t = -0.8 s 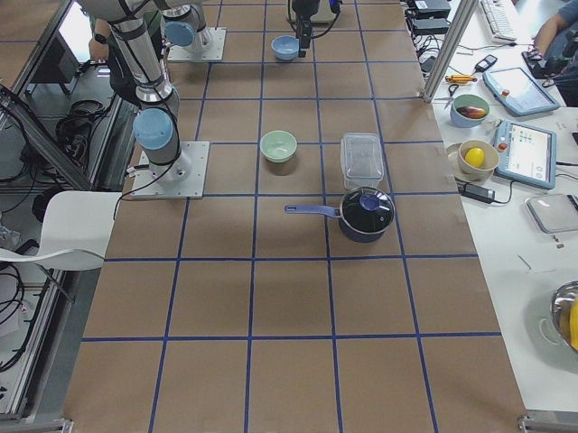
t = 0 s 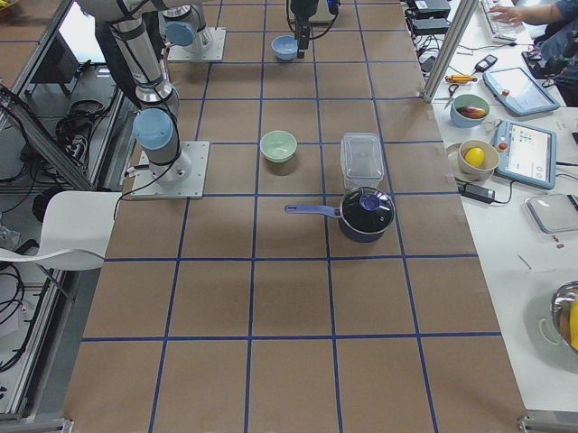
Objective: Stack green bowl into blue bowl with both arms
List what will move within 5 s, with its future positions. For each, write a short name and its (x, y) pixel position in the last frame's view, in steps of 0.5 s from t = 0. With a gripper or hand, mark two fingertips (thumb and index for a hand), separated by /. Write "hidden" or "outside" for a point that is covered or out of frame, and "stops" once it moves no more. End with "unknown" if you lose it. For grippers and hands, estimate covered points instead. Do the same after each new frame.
green bowl: (278, 146) (278, 146) (278, 146) (278, 146) (278, 146) (278, 146) (278, 146) (278, 146) (282, 143) (290, 136) (299, 120)
blue bowl: (285, 48) (285, 48) (285, 48) (285, 48) (287, 48) (289, 50) (296, 66) (303, 84) (307, 95) stops
right gripper: (301, 59)/(303, 54) (301, 59)/(303, 54) (301, 59)/(303, 54) (302, 59)/(303, 54) (305, 81)/(307, 76) (309, 116)/(314, 111) (299, 136)/(303, 129) (288, 155)/(291, 147) (285, 163)/(287, 155) (291, 153)/(292, 148) (298, 135)/(298, 131)
left gripper: outside outside outside (285, 60)/(285, 53) (287, 59)/(287, 53) (291, 57)/(291, 53) (299, 70)/(299, 66) (309, 84)/(307, 79) (314, 92)/(312, 87) outside outside
person's hand: (495, 19)/(490, 10) (532, 22)/(530, 28) outside outside outside outside outside outside outside outside outside

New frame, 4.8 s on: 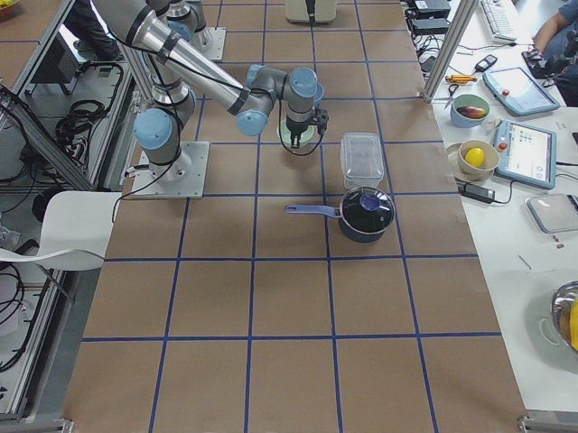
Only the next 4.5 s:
green bowl: (295, 133) (303, 105) (309, 87) (307, 91) stops
right gripper: (295, 148)/(295, 144) (302, 117)/(302, 114) (306, 98)/(307, 95) (306, 101)/(308, 97) (312, 88)/(314, 83) (321, 64)/(323, 60) (318, 59)/(319, 55) (307, 64)/(309, 59) (310, 65)/(311, 61) (312, 66)/(313, 61)

